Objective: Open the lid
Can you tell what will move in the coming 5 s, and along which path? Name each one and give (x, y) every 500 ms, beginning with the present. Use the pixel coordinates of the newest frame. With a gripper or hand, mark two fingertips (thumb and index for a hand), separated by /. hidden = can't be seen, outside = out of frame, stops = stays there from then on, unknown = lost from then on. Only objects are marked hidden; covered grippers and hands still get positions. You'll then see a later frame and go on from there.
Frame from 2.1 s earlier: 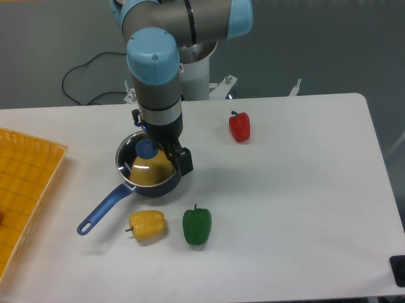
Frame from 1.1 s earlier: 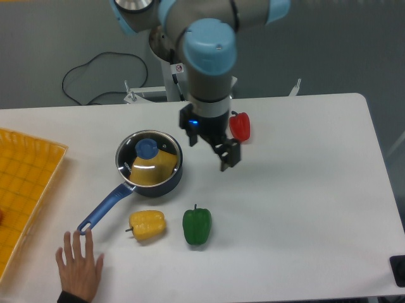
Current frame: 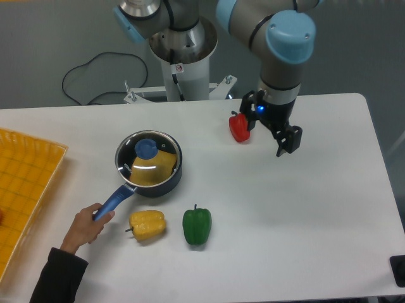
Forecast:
glass lid with blue knob: (148, 158) (147, 159) (147, 159) (147, 159) (147, 159) (125, 163) (82, 179) (70, 206) (68, 250) (69, 273) (79, 262)
slice of toy bread: (153, 167) (153, 167) (153, 167) (153, 167) (153, 167) (152, 166) (152, 165) (146, 158) (164, 198) (178, 222) (182, 220)
hand on the left: (114, 213)/(100, 205) (115, 214)/(101, 206) (116, 194)/(103, 176) (143, 170)/(132, 143) (153, 160)/(142, 137) (126, 168)/(115, 148) (74, 192)/(58, 177) (58, 219)/(44, 199) (55, 269)/(42, 242) (57, 296)/(45, 265) (67, 280)/(55, 250)
hand on the right: outside outside outside outside outside outside (134, 184)/(136, 174) (132, 165)/(139, 146) (156, 210)/(163, 188) (154, 238)/(163, 220) (136, 230)/(146, 220)
gripper: (279, 153)/(251, 130) (285, 144)/(259, 119) (282, 145)/(256, 120) (278, 145)/(253, 120) (275, 143)/(250, 119) (275, 143)/(250, 119) (274, 144)/(249, 119) (274, 144)/(249, 119) (274, 144)/(249, 119) (273, 144)/(248, 119) (270, 145)/(245, 120)

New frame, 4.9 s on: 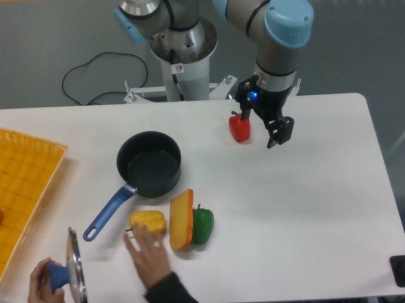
glass lid with blue knob: (73, 270) (97, 231) (120, 192) (139, 166) (151, 155) (151, 155) (152, 157) (159, 157) stops
dark saucepan with blue handle: (142, 172) (142, 172) (142, 172) (142, 172) (142, 172) (142, 172) (142, 163) (149, 160) stops
red bell pepper: (240, 127) (249, 143) (258, 159) (234, 199) (167, 267) stops
hand on the left: (61, 290)/(49, 259) (88, 246)/(75, 218) (116, 201)/(101, 177) (139, 170)/(125, 148) (157, 158)/(146, 134) (115, 216)/(111, 196) (87, 172)/(95, 156) (135, 169)/(133, 137) (164, 180)/(158, 146) outside outside
hand on the right: (125, 235)/(135, 225) (175, 211)/(183, 202) (225, 187)/(231, 179) (224, 206)/(231, 195) (160, 280)/(171, 261) (165, 302)/(171, 295) outside outside outside outside outside
gripper: (271, 145)/(246, 120) (269, 145)/(245, 119) (269, 145)/(245, 119) (268, 145)/(244, 119) (268, 145)/(244, 119) (268, 144)/(244, 119) (268, 144)/(244, 119) (268, 144)/(244, 119) (267, 145)/(241, 120) (264, 146)/(240, 121) (259, 150)/(235, 124)

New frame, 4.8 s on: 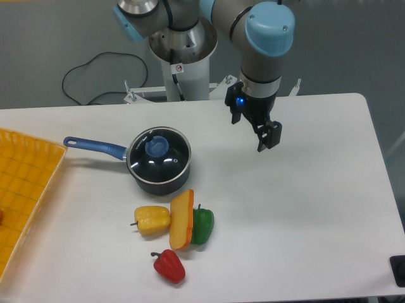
gripper: (263, 147)/(238, 122) (233, 153)/(210, 127) (182, 152)/(159, 129) (171, 146)/(148, 125) (172, 153)/(149, 134) (172, 156)/(149, 136) (171, 157)/(148, 137) (170, 157)/(147, 138) (170, 157)/(147, 137) (170, 158)/(148, 139) (169, 157)/(150, 141)

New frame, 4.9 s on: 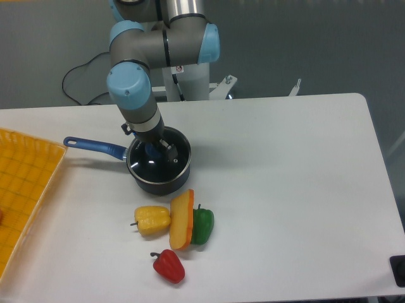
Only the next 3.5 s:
glass lid with blue knob: (159, 155) (159, 156) (159, 156) (173, 157) (202, 158) (232, 160) (252, 167) (260, 172)
gripper: (169, 157)/(150, 141) (167, 157)/(152, 145) (165, 155)/(155, 147) (165, 153)/(155, 144) (189, 152)/(179, 142) (240, 154)/(230, 143) (262, 167)/(253, 156) (271, 171)/(262, 159)

